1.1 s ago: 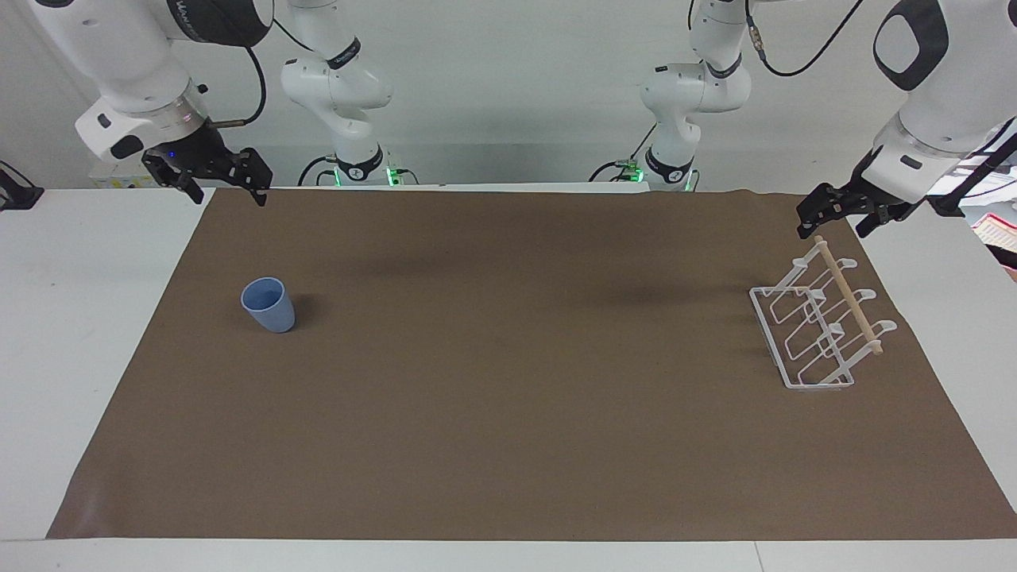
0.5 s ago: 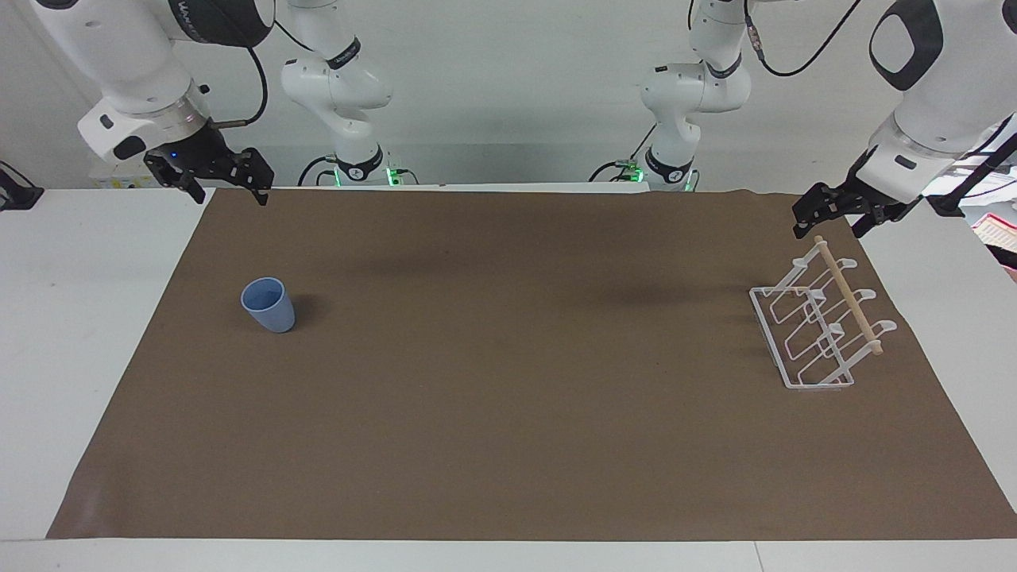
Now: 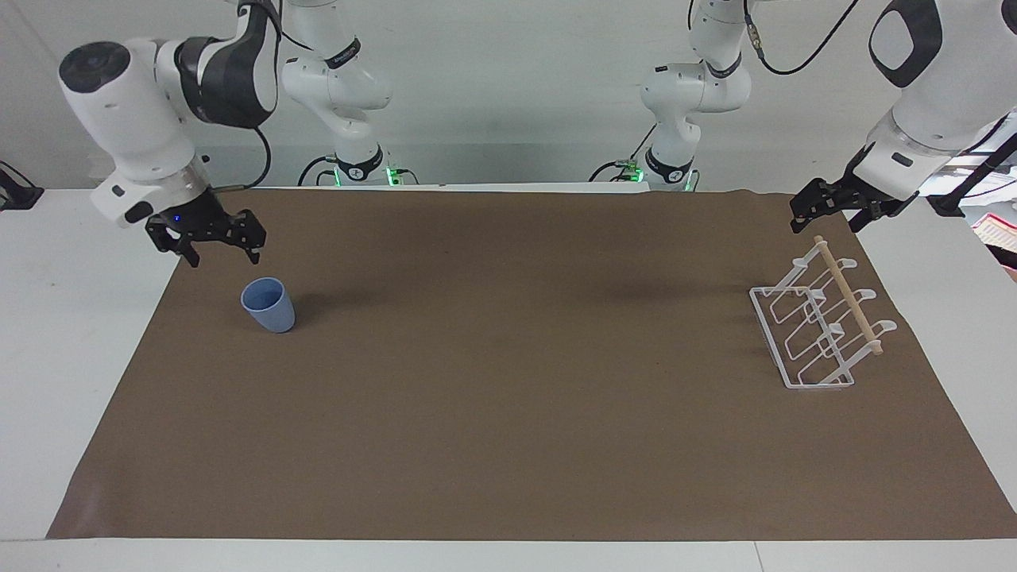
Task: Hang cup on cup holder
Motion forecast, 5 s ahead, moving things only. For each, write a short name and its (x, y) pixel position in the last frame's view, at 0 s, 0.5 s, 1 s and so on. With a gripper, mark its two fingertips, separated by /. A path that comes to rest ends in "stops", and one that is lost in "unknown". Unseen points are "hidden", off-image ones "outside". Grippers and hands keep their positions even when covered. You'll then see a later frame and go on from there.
blue cup: (269, 305) (269, 305) (268, 305) (267, 305) (296, 281) (405, 246) (517, 235) (577, 229) stops
robot's left gripper: (798, 227)/(853, 226) (797, 225)/(851, 223) (794, 227)/(846, 222) (773, 225)/(823, 217) (771, 229)/(816, 213) (723, 232)/(746, 199) (668, 216)/(668, 172) (621, 236)/(611, 191) (599, 256)/(595, 210) (587, 258)/(588, 225) (594, 257)/(595, 224)
robot's right gripper: (199, 261)/(255, 258) (205, 305)/(253, 302) (227, 309)/(266, 304) (247, 308)/(250, 308) (272, 288)/(274, 287) (393, 253)/(394, 252) (509, 243)/(511, 243) (559, 234)/(560, 233) (563, 231)/(564, 230) (562, 234)/(563, 233) (544, 241)/(559, 233)

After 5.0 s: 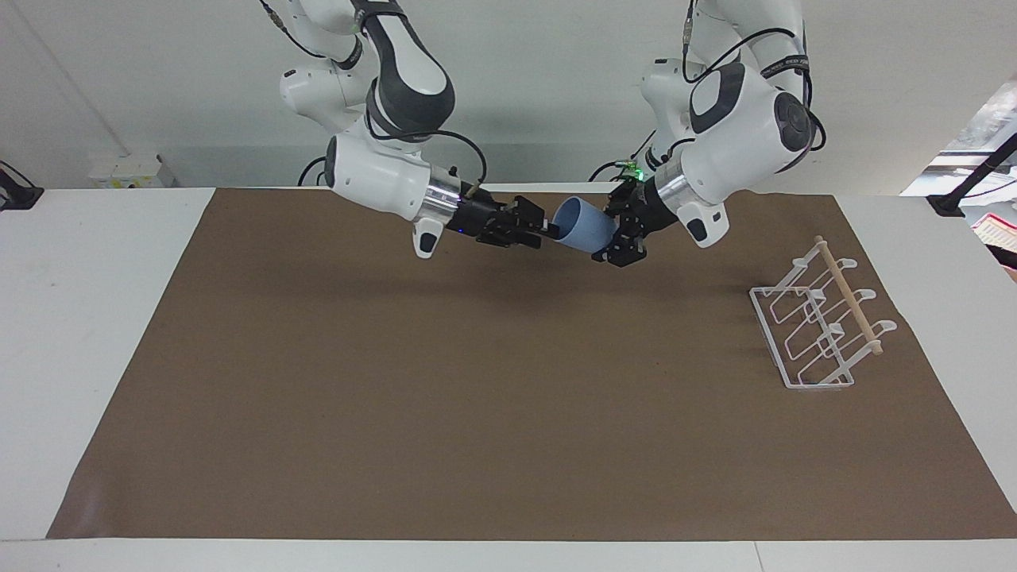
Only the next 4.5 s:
blue cup: (585, 226) (668, 251) (770, 268) (828, 283) (840, 298) (849, 308) (835, 324) (814, 343) stops
robot's left gripper: (597, 258)/(597, 226) (690, 275)/(690, 243) (798, 289)/(797, 254) (867, 300)/(860, 262) (868, 316)/(858, 279) (887, 324)/(873, 289) (874, 331)/(862, 295) (869, 340)/(852, 295) (868, 319)/(857, 269) (854, 292)/(873, 246)
robot's right gripper: (539, 242)/(555, 233) (359, 260)/(397, 247) (252, 209)/(310, 208) (212, 200)/(271, 204) (204, 195)/(263, 198) (202, 192)/(261, 196) (192, 190)/(249, 195) stops

